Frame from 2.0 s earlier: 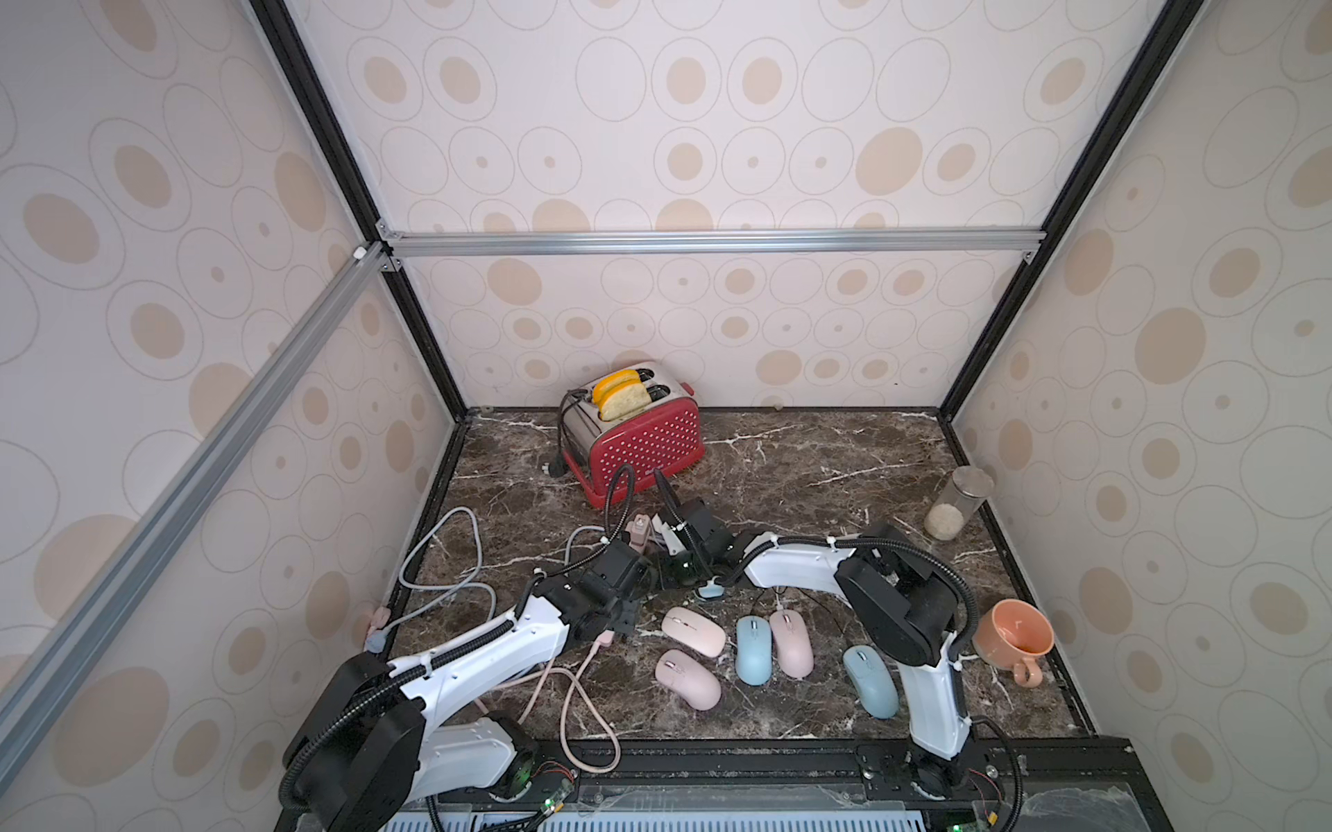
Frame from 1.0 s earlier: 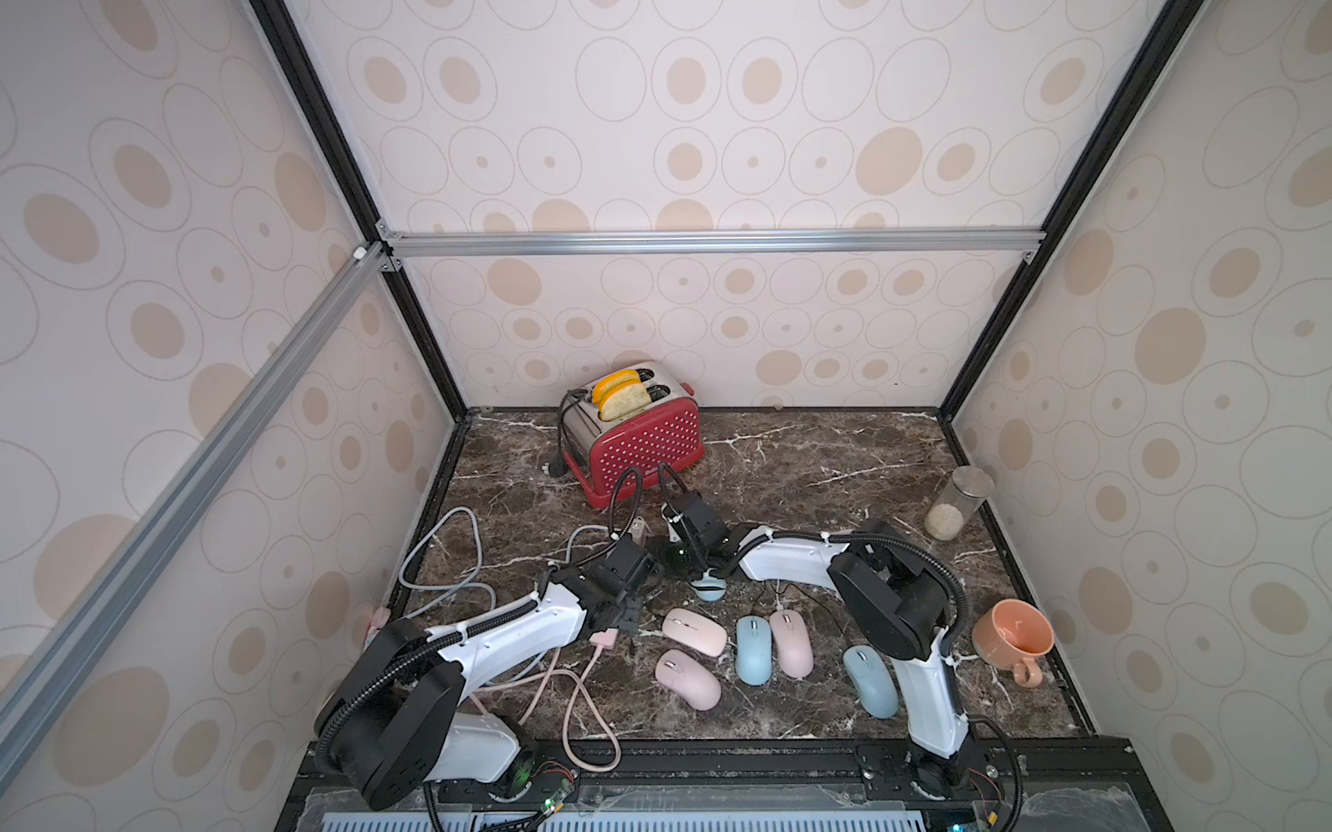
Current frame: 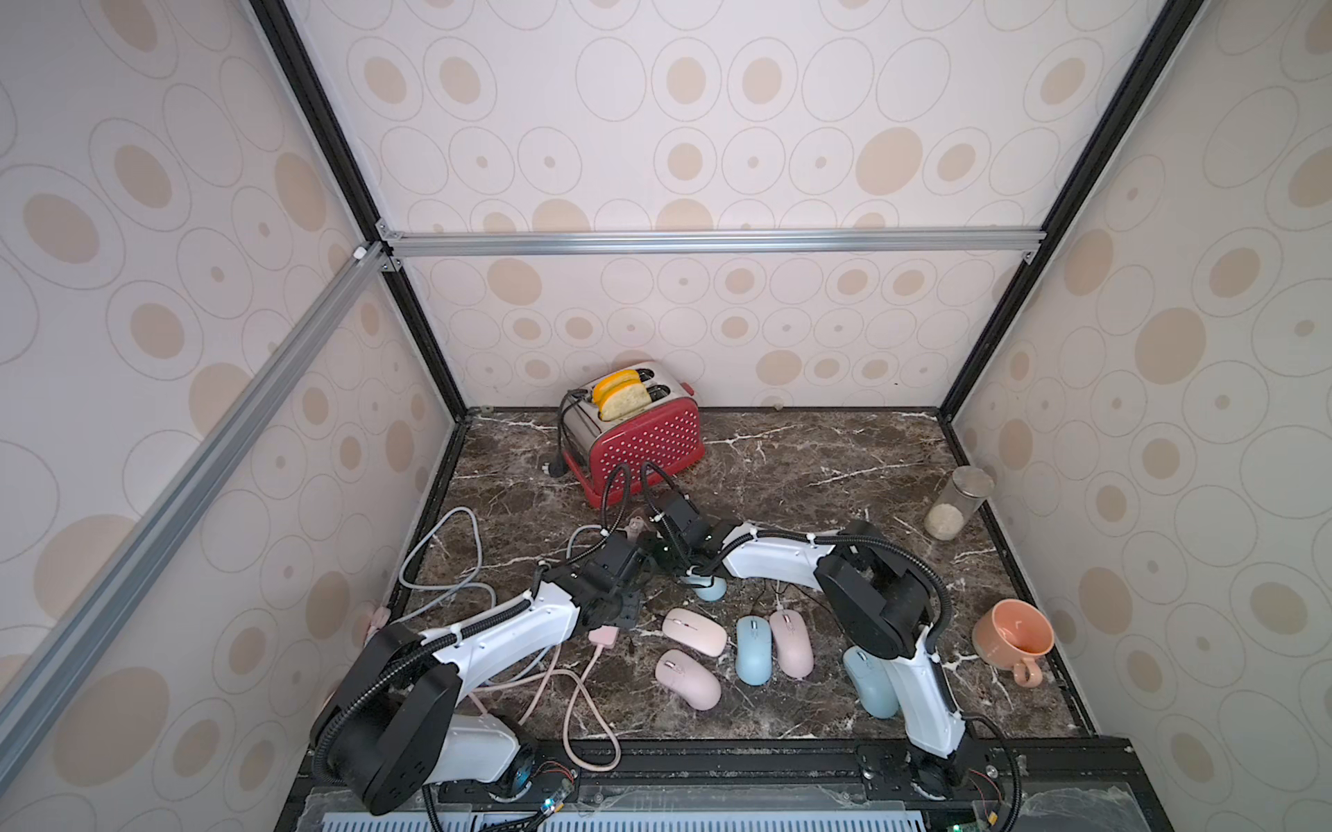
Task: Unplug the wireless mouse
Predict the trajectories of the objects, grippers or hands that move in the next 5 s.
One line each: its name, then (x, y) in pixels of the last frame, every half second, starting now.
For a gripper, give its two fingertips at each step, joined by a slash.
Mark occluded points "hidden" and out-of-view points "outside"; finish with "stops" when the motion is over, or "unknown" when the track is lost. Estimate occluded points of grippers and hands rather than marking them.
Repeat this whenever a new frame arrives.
left gripper: (602, 605)/(624, 609) (600, 605)/(623, 609) (601, 601)/(624, 605) (604, 591)/(626, 595) (558, 564)/(581, 568) (520, 557)/(547, 562) (547, 561)/(570, 570) (575, 564)/(592, 579) (593, 566)/(608, 585) (598, 566)/(613, 587) (604, 563)/(619, 585)
right gripper: (631, 560)/(631, 547) (631, 560)/(631, 547) (631, 560)/(631, 547) (631, 560)/(631, 547) (631, 562)/(633, 549) (637, 564)/(637, 551) (654, 593)/(664, 576) (670, 623)/(691, 601) (681, 641)/(708, 616) stops

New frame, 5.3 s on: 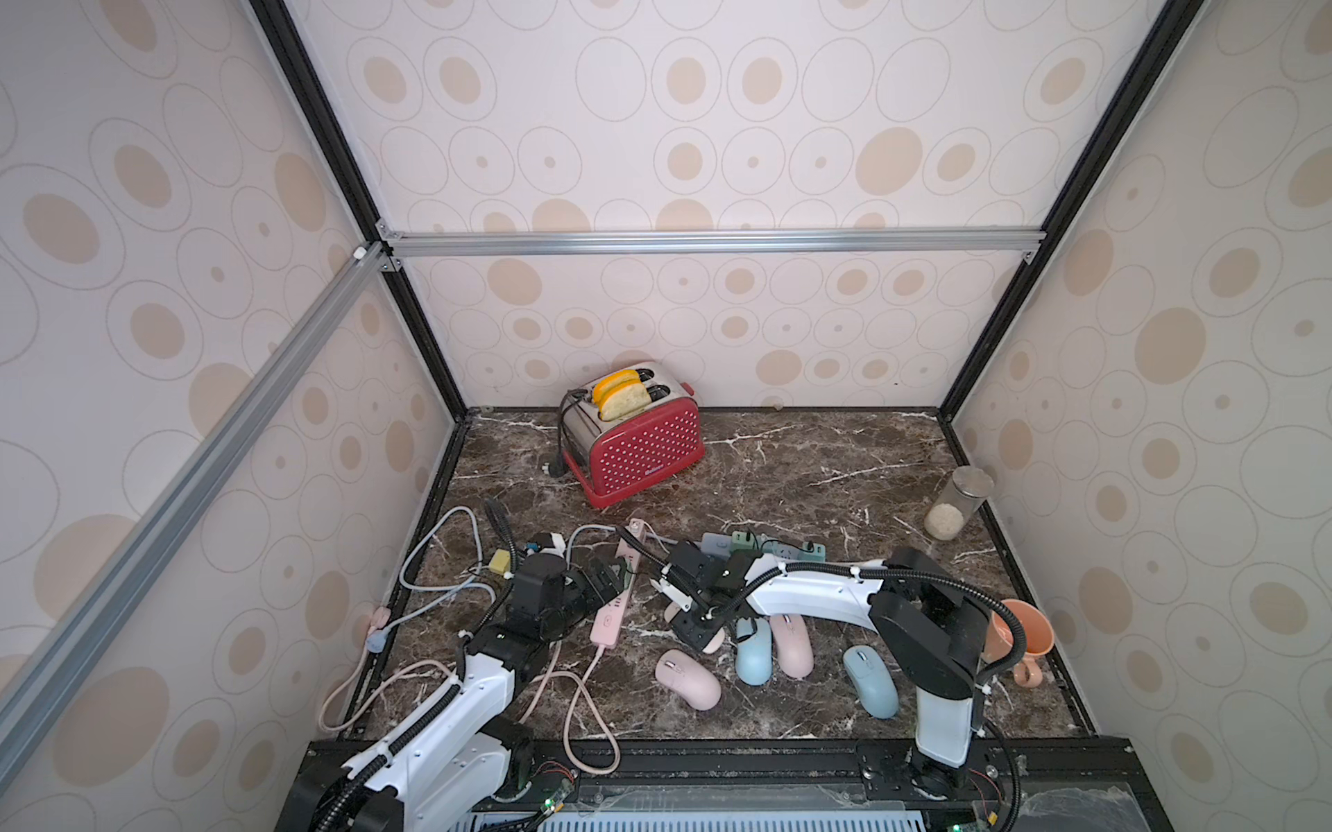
pale pink wireless mouse: (695, 626) (687, 609) (685, 594) (683, 593) (681, 589) (679, 590) (679, 592) (676, 598) (672, 603) (673, 607) (681, 616)
left gripper: (608, 562)/(622, 584) (616, 562)/(626, 584) (634, 569)/(641, 587) (642, 570)/(648, 588) (643, 568)/(649, 580) (642, 571)/(646, 582) (640, 573)/(644, 582) (638, 579)/(642, 587) (635, 584)/(639, 593) stops
right gripper: (683, 636)/(706, 614) (679, 624)/(699, 597) (679, 611)/(697, 581) (677, 609)/(695, 580) (674, 605)/(693, 576) (673, 607)/(692, 578) (672, 609)/(691, 579) (669, 614)/(688, 585) (664, 619)/(685, 591) (664, 622)/(685, 594) (671, 630)/(693, 604)

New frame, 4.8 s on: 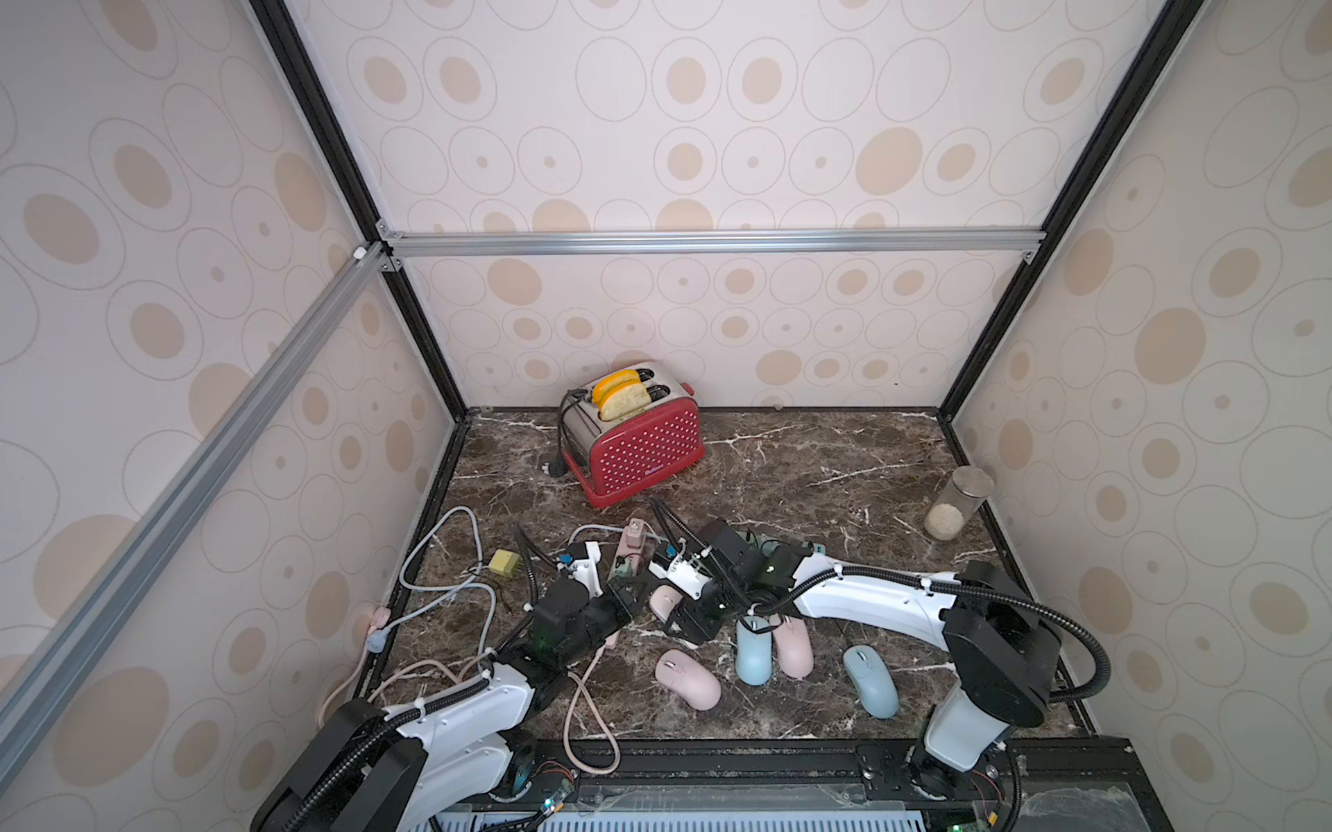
pale pink wireless mouse: (676, 609) (687, 626) (706, 633) stops
left gripper: (633, 589)/(637, 597) (618, 589)/(624, 599) (615, 577)/(626, 596) (611, 569)/(623, 595) (606, 568)/(629, 581) (607, 571)/(636, 576) (609, 575)/(639, 579) stops
right gripper: (668, 624)/(689, 597) (674, 639)/(699, 614) (688, 642)/(717, 617) (696, 618)/(723, 594) (697, 588)/(703, 571) (696, 576)/(692, 562) (693, 576)/(689, 563) (693, 576)/(689, 564) (691, 576)/(687, 564) (681, 574)/(676, 562) (662, 567)/(659, 555)

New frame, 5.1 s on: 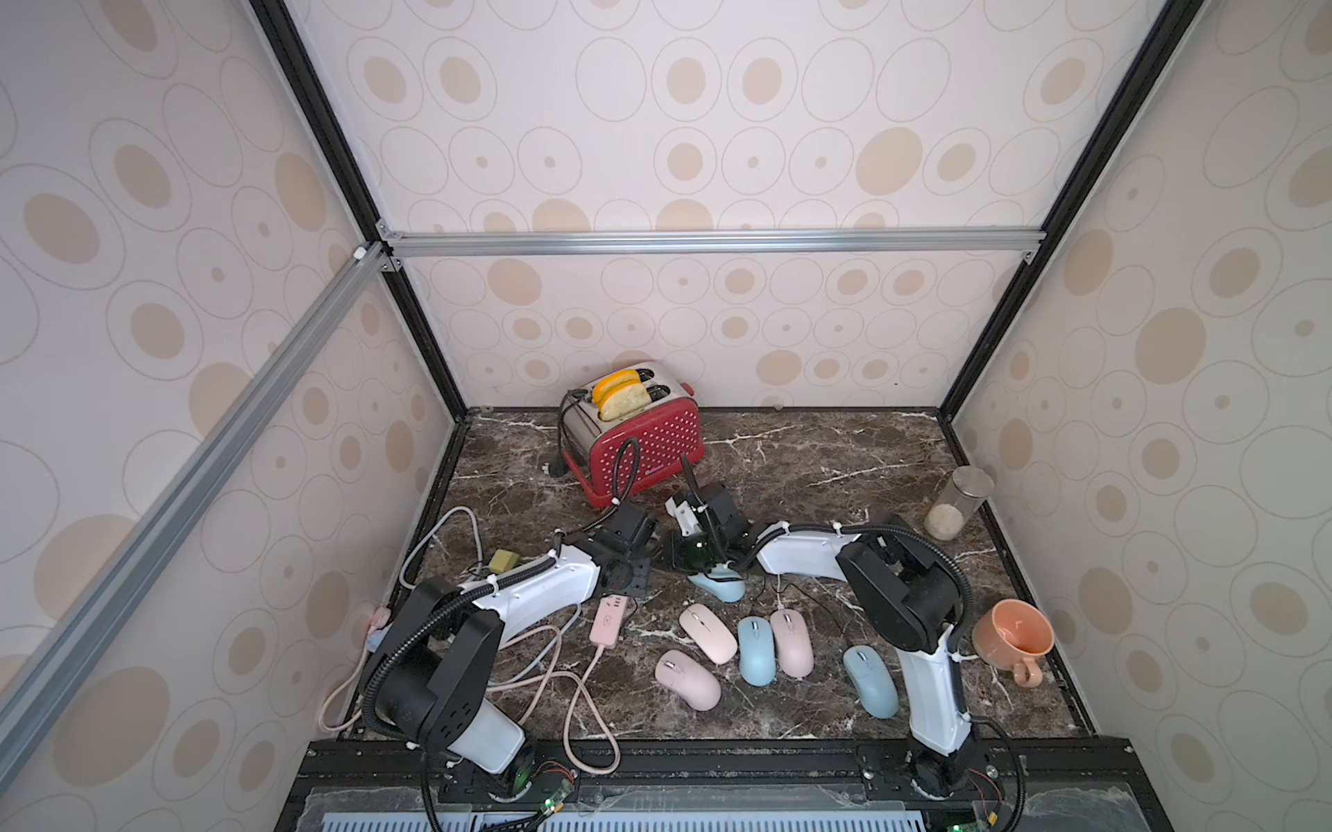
left gripper: (612, 582)/(641, 587) (612, 582)/(639, 587) (614, 582)/(637, 587) (608, 587)/(631, 591) (613, 572)/(636, 576) (610, 569)/(633, 573) (599, 565)/(621, 569) (571, 557)/(594, 561) (538, 567)/(563, 572) (546, 567)/(572, 574) (578, 558)/(596, 574)
right gripper: (658, 566)/(656, 553) (647, 562)/(645, 549) (641, 562)/(639, 549) (635, 564)/(635, 551) (635, 562)/(635, 549) (632, 560)/(632, 548) (628, 562)/(628, 550) (626, 564)/(626, 551) (631, 566)/(632, 553) (651, 573)/(655, 558) (674, 582)/(691, 563)

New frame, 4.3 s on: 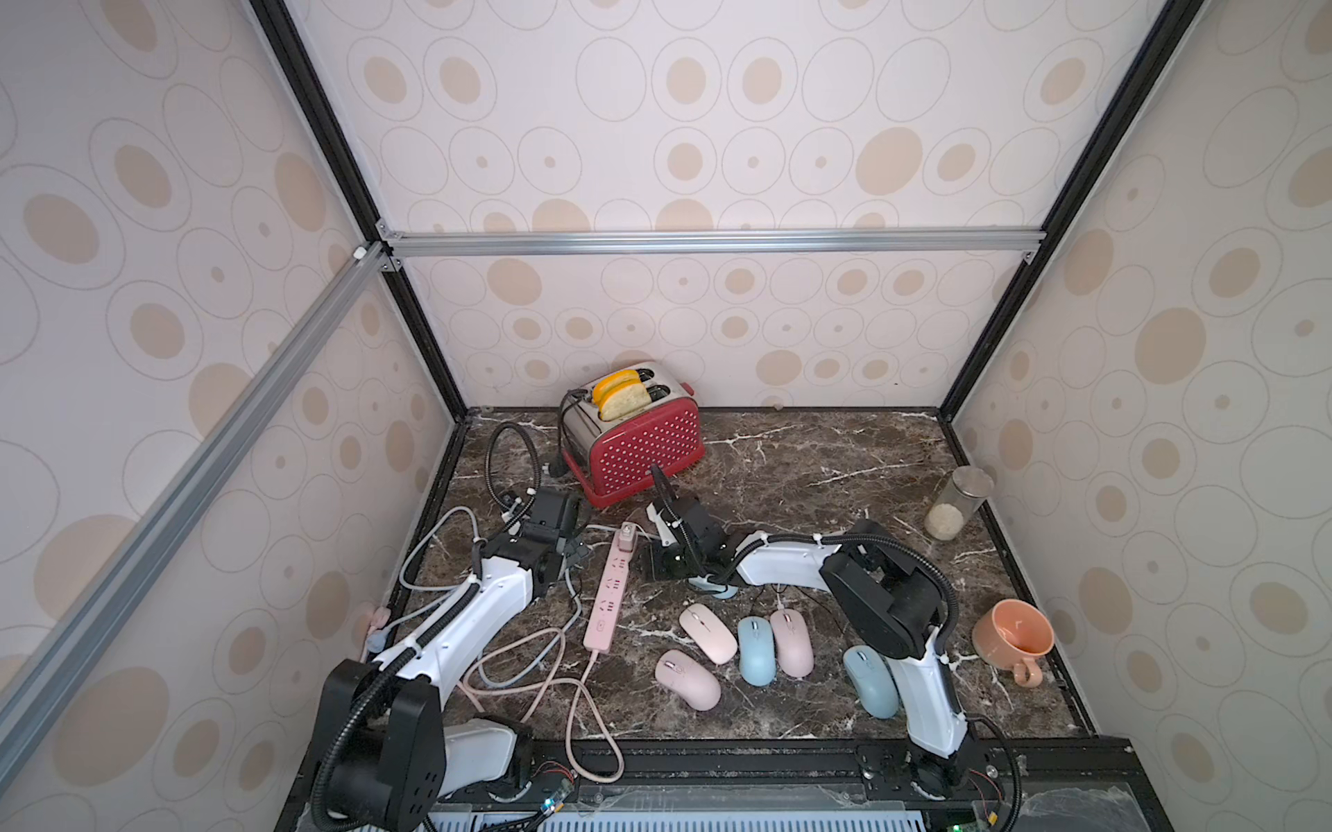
light blue wireless mouse: (710, 580) (710, 579) (710, 578) (710, 577) (708, 576) (706, 576) (695, 578) (682, 579) (673, 579) stops
left gripper: (533, 570)/(562, 574) (565, 561)/(587, 574) (597, 553)/(611, 574) (609, 556)/(619, 579) (613, 557)/(624, 580) (616, 557)/(626, 580) (622, 554)/(631, 575) stops
right gripper: (641, 570)/(641, 555) (665, 578)/(677, 561) (688, 587)/(713, 567) (693, 587)/(720, 566) (693, 585)/(718, 564) (691, 584)/(716, 564) (683, 588)/(706, 565) (672, 592)/(694, 567) (665, 594)/(686, 567) stops

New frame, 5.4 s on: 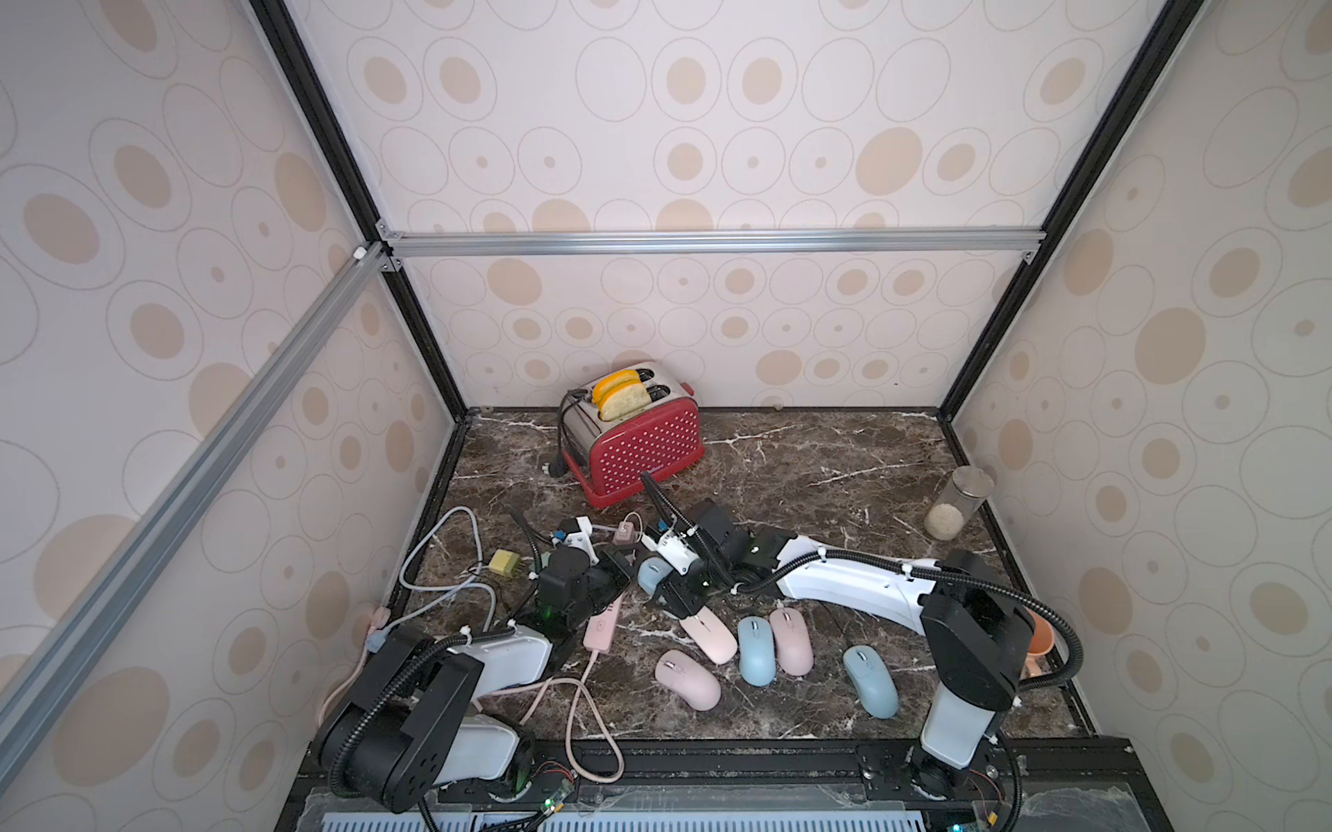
light blue wireless mouse: (666, 580) (669, 584) (671, 587) (692, 591) (703, 583) stops
right gripper: (658, 597)/(679, 568) (660, 600)/(681, 571) (663, 602)/(684, 575) (680, 602)/(705, 579) (688, 592)/(716, 572) (683, 585)/(714, 565) (687, 584)/(708, 564) (697, 583)/(699, 566) stops

